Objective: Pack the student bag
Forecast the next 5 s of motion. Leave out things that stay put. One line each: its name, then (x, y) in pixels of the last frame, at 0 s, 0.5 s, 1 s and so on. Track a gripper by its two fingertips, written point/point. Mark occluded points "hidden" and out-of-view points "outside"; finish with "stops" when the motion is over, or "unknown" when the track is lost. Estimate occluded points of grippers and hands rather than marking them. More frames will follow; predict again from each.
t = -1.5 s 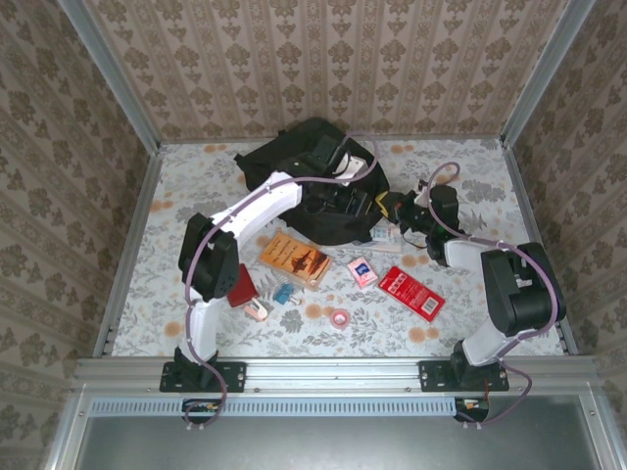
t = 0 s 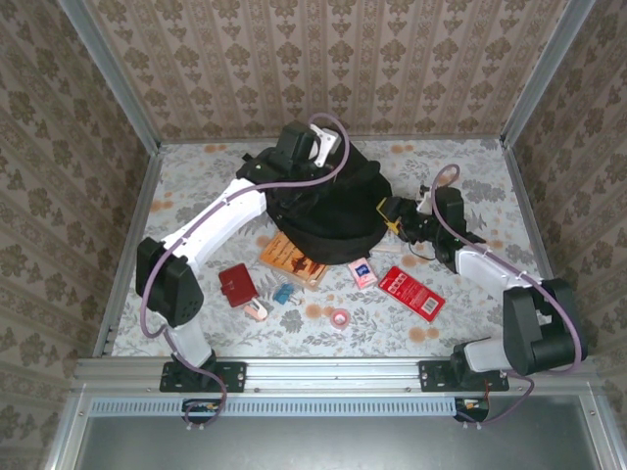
black backpack: (326, 199) (326, 199) (326, 200) (326, 200) (326, 200) (325, 201) (306, 193) (283, 183) (268, 177) stops
robot's left gripper: (332, 172)/(332, 173) (338, 184)/(338, 184) (340, 185)/(340, 185) (345, 169)/(361, 181) (354, 193)/(358, 196) (339, 175)/(340, 176) (272, 129)/(274, 129) (256, 118)/(258, 118) (265, 135)/(266, 135) (267, 136)/(268, 136) (274, 138)/(275, 137)
robot's right gripper: (378, 207)/(385, 219) (378, 166)/(389, 187) (368, 186)/(369, 190) (365, 178)/(365, 179) (364, 180)/(364, 180) (360, 157)/(371, 182) (377, 176)/(398, 190) (371, 222)/(399, 227) (377, 255)/(407, 258) (353, 281)/(382, 274) (355, 278)/(373, 273)

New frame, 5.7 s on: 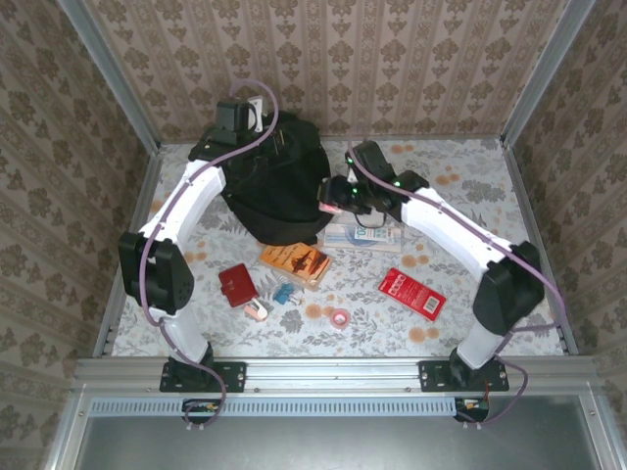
small pink box: (331, 201) (292, 184) (290, 178) (287, 175) (284, 185) hidden hidden hidden hidden hidden hidden
flat red package: (411, 294) (411, 294) (411, 294) (411, 294) (411, 294) (411, 294) (411, 294) (406, 291) (383, 274) (373, 272) (368, 275)
robot's left gripper: (278, 138)/(279, 138) (279, 136)/(280, 136) (275, 135)/(276, 134) (290, 136)/(291, 136) (260, 134)/(262, 134) (271, 134)/(272, 134) (277, 136)/(278, 135) (276, 134)/(277, 134) (280, 135)/(281, 135) (283, 136)/(284, 136) (285, 138)/(286, 138)
robot's right gripper: (324, 197)/(340, 202) (286, 174)/(301, 186) (280, 159)/(297, 174) (277, 147)/(292, 161) (293, 163)/(311, 174) (397, 205)/(424, 220) (429, 282)/(459, 306) (410, 285)/(434, 310) (383, 259)/(400, 281) (394, 252)/(417, 269) (381, 252)/(407, 264)

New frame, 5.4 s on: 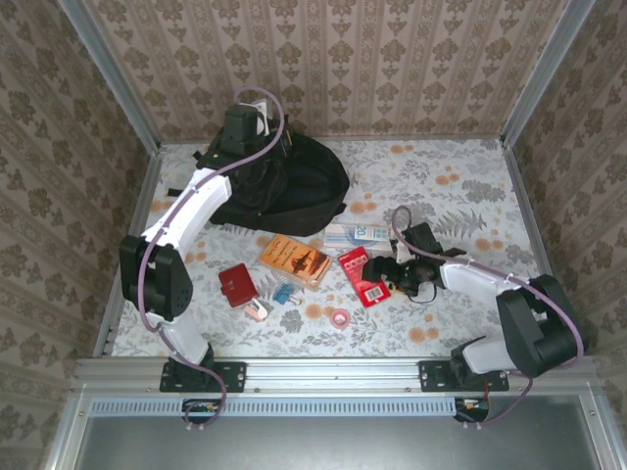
flat red package: (363, 277) (355, 278) (347, 280) (345, 280) (342, 279) (330, 278) (319, 275) (318, 272) (323, 271) (328, 270) (317, 186)
orange paperback book: (295, 259) (295, 259) (295, 259) (295, 259) (294, 259) (286, 258) (278, 257) stops
robot's right gripper: (363, 279)/(388, 288) (334, 280)/(356, 290) (349, 269)/(371, 280) (347, 268)/(369, 280) (342, 266)/(364, 280) (321, 264)/(340, 276) (320, 258)/(335, 270) (316, 256)/(331, 268) (317, 269)/(324, 274) (334, 267)/(334, 268) (326, 185)/(326, 186)

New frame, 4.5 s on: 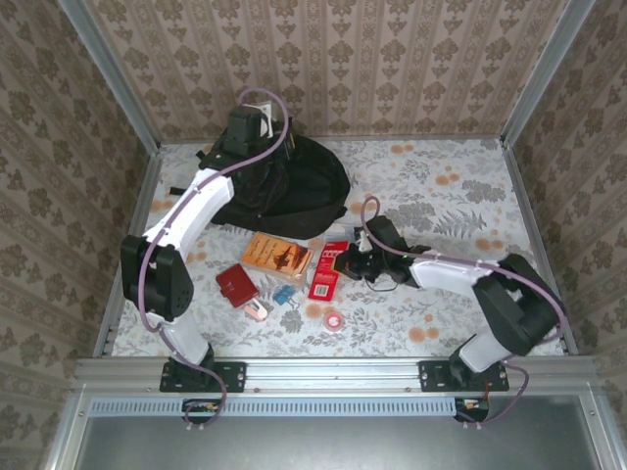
small pink box: hidden (277, 184) (288, 191) (282, 189) (278, 188) (276, 187) (273, 186) stops
flat red package: (328, 270) (317, 186) (296, 176) hidden hidden hidden hidden hidden hidden hidden hidden
clear plastic stationery case: (362, 236) (362, 236) (362, 236) (362, 236) (362, 236) (362, 236) (359, 238) (349, 242) (337, 249) (327, 253) (323, 254)
robot's left gripper: (287, 141)/(289, 141) (281, 133)/(282, 133) (288, 135)/(289, 135) (284, 134)/(285, 134) (264, 135)/(265, 134) (259, 133)/(261, 133) stops
robot's right gripper: (333, 268)/(334, 268) (326, 186)/(327, 187) (298, 175)/(299, 175) (278, 175)/(293, 187) (329, 168)/(347, 177) (378, 204)/(400, 216) (380, 213)/(405, 225) (368, 225)/(389, 238) (337, 269)/(356, 279) (338, 245)/(358, 252) (322, 255)/(343, 261)

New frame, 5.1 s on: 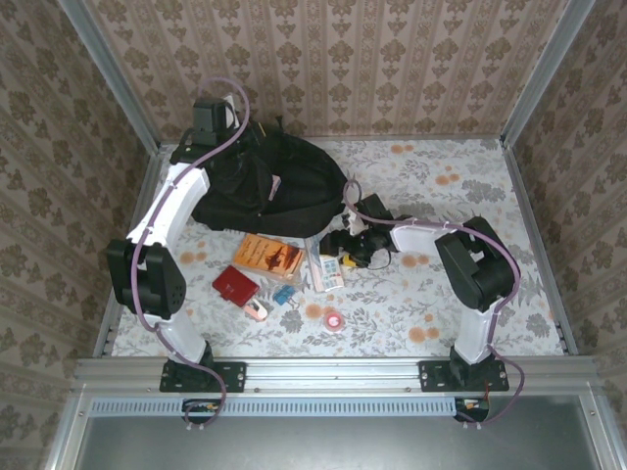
black backpack: (266, 182) (266, 182) (265, 181) (265, 181) (278, 183) (307, 188) (321, 189) (309, 185) (299, 182) stops
small pink box: (270, 186) (270, 186) (267, 186) (266, 186) hidden hidden (331, 194) (320, 191) (311, 189) stops
clear plastic stationery case: (322, 255) (305, 252) (298, 252) (317, 251) (369, 227) (377, 194) (352, 180) (335, 188) (321, 194) stops
orange paperback book: (268, 258) (255, 256) (248, 253) stops
blue binder clip: (285, 294) (281, 295) (273, 294) stops
robot's left gripper: (258, 132)/(259, 132) (260, 133)/(261, 132) (261, 134)/(262, 133) (261, 133)/(262, 133) (277, 131)/(278, 131) (336, 141)/(338, 141) (324, 136)/(325, 136) (313, 130)/(314, 130) (309, 131)/(310, 130) (303, 135)/(304, 135) (303, 142)/(304, 142)
robot's right gripper: (320, 255)/(339, 263) (305, 248)/(317, 260) (306, 259)/(306, 259) (319, 258)/(320, 258) (372, 239)/(372, 240) (378, 189)/(378, 189) (355, 186)/(355, 186) (318, 170)/(325, 178) (329, 173)/(347, 182) (335, 253)/(358, 246) (326, 334)/(353, 314)

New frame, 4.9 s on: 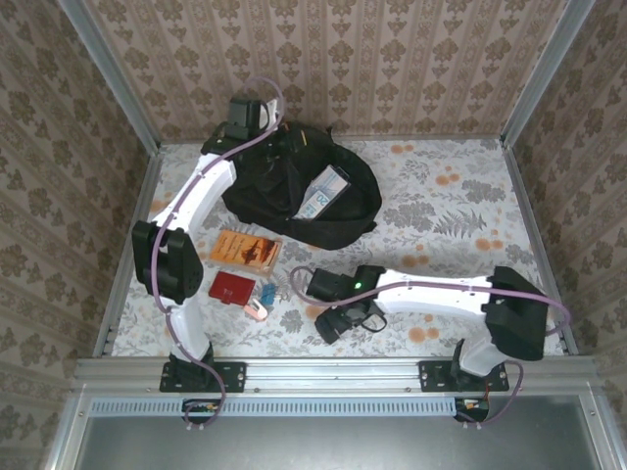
robot's right gripper: (330, 331)/(356, 312) (319, 337)/(346, 316) (322, 337)/(347, 318) (324, 335)/(344, 320) (329, 331)/(343, 321) (329, 284)/(346, 276) (324, 194)/(343, 195) (321, 186)/(347, 191) (290, 235)/(311, 232) (280, 278)/(297, 286) (269, 288)/(281, 296)

